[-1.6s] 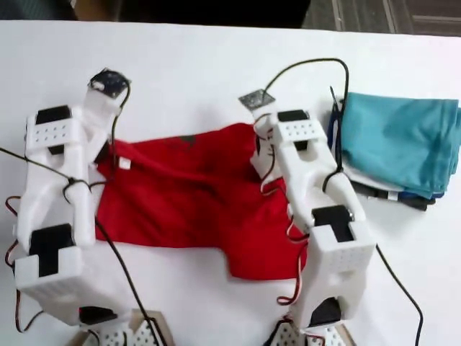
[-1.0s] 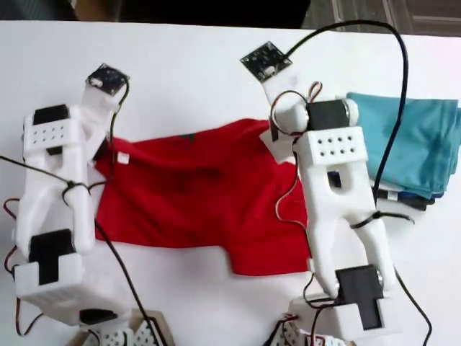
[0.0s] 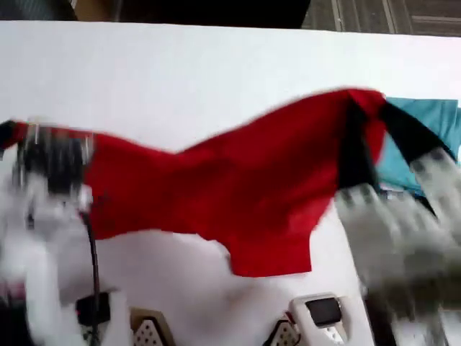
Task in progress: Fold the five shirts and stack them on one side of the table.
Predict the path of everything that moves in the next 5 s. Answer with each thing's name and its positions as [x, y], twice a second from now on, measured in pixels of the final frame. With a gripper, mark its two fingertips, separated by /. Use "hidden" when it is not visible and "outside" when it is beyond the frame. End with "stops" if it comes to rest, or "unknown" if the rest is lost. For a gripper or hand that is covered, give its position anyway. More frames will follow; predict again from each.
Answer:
red shirt: [220, 184] [226, 242] [229, 247] [220, 185] [207, 159] [206, 163] [204, 170] [204, 177] [206, 186] [208, 193] [208, 199]
left gripper: [10, 125]/[16, 129] [4, 177]/[6, 178] [1, 183]/[4, 184] [22, 126]/[28, 130] [59, 85]/[64, 88] [88, 92]/[92, 93] [100, 103]/[103, 105] [103, 110]/[106, 111] [102, 126]/[105, 128] [103, 159]/[106, 161] [106, 198]/[109, 199]
right gripper: [353, 98]/[376, 102] [418, 207]/[429, 212] [432, 200]/[445, 207] [374, 70]/[394, 75] [336, 44]/[345, 43] [314, 63]/[321, 62] [302, 81]/[308, 81] [298, 93]/[303, 92] [303, 104]/[308, 103] [306, 135]/[311, 134] [305, 179]/[310, 178]

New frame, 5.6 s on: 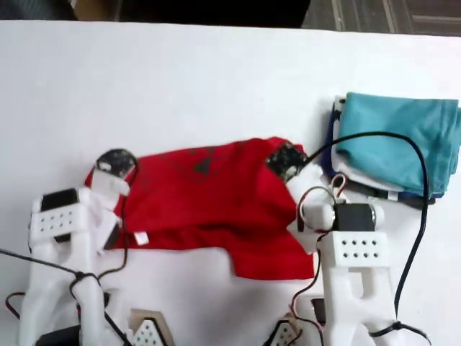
red shirt: [209, 205] [209, 205] [209, 205] [209, 205] [209, 205] [208, 202] [206, 188] stops
left gripper: [110, 244]/[114, 245] [107, 240]/[116, 241] [104, 236]/[118, 238] [84, 205]/[107, 207] [91, 173]/[115, 177] [102, 171]/[120, 175] [106, 156]/[111, 158] [103, 143]/[115, 146] [94, 146]/[115, 150] [101, 166]/[120, 170] [109, 182]/[127, 186]
right gripper: [305, 231]/[310, 230] [303, 231]/[313, 228] [301, 231]/[316, 226] [303, 215]/[326, 208] [291, 169]/[313, 161] [282, 158]/[297, 152] [285, 133]/[290, 131] [283, 142]/[297, 136] [256, 180]/[277, 169] [256, 198]/[274, 188] [258, 212]/[272, 203]

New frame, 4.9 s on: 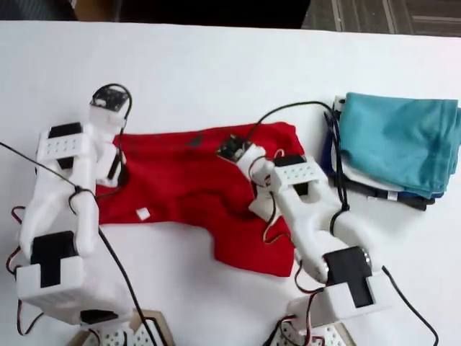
left gripper: [106, 181]/[125, 185] [119, 186]/[136, 189] [115, 184]/[131, 187] [109, 181]/[125, 184] [108, 183]/[125, 187] [101, 195]/[119, 198] [87, 214]/[106, 214] [70, 217]/[89, 214] [53, 190]/[74, 186] [78, 161]/[98, 161] [87, 155]/[104, 156]
right gripper: [256, 213]/[272, 203] [264, 209]/[272, 204] [265, 226]/[271, 223] [264, 245]/[270, 241] [262, 231]/[275, 224] [255, 189]/[275, 177] [249, 163]/[266, 154] [254, 149]/[270, 142] [251, 143]/[269, 136] [238, 181]/[257, 171] [250, 239]/[264, 227]

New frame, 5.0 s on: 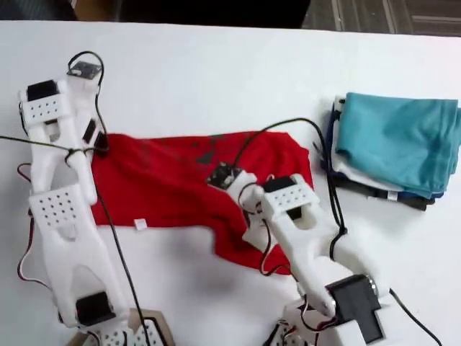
left gripper: [87, 155]/[104, 156] [90, 151]/[107, 152] [94, 147]/[110, 148] [96, 145]/[112, 146] [96, 145]/[112, 146] [97, 146]/[113, 147] [97, 143]/[113, 145] [94, 139]/[111, 140] [96, 148]/[116, 151] [107, 170]/[125, 174] [108, 171]/[126, 174]
right gripper: [250, 239]/[264, 227] [242, 248]/[256, 235] [235, 257]/[248, 242] [229, 262]/[241, 246] [224, 261]/[236, 245] [220, 257]/[232, 242] [216, 263]/[227, 247] [222, 271]/[232, 255] [230, 281]/[241, 265] [223, 276]/[233, 261] [228, 262]/[234, 253]

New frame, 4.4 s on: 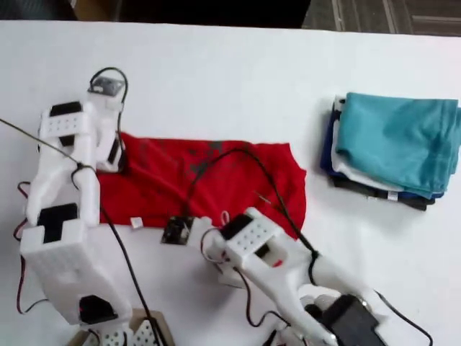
red shirt: [205, 195] [205, 194] [205, 193] [201, 187] [197, 178] stops
left gripper: [107, 170]/[125, 174] [108, 171]/[126, 174] [109, 171]/[127, 174] [109, 172]/[127, 174] [109, 172]/[127, 174] [109, 172]/[127, 174] [109, 172]/[127, 174] [109, 172]/[127, 174] [93, 172]/[112, 172] [76, 177]/[97, 175] [83, 179]/[103, 179]
right gripper: [223, 278]/[233, 263] [227, 264]/[234, 255] [232, 251]/[235, 246] [237, 217]/[240, 213] [241, 177]/[245, 174] [240, 162]/[247, 157] [234, 163]/[248, 155] [233, 175]/[249, 166] [252, 181]/[270, 171] [285, 211]/[307, 200] [291, 243]/[313, 232]

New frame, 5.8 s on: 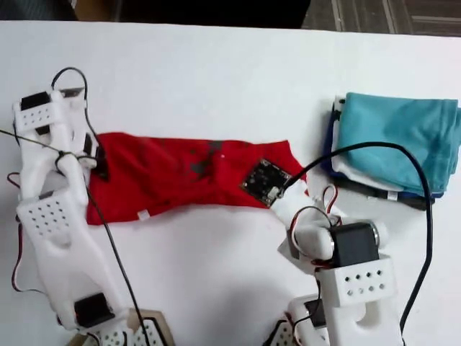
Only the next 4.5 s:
red shirt: [196, 175] [196, 175] [196, 173] [141, 174] [159, 172] [182, 171] [191, 172] stops
left gripper: [88, 180]/[107, 180] [90, 179]/[108, 180] [95, 172]/[100, 172] [35, 169]/[40, 168] [100, 149]/[105, 150] [183, 149]/[188, 152] [209, 149]/[218, 153] [122, 117]/[142, 121] [4, 162]/[22, 155] outside
right gripper: [292, 249]/[313, 237] [292, 249]/[313, 237] [295, 246]/[317, 234] [318, 247]/[340, 240] [314, 262]/[334, 259] [313, 264]/[332, 263] [313, 265]/[333, 265] [312, 262]/[331, 260] [306, 242]/[327, 234] [251, 192]/[271, 180]

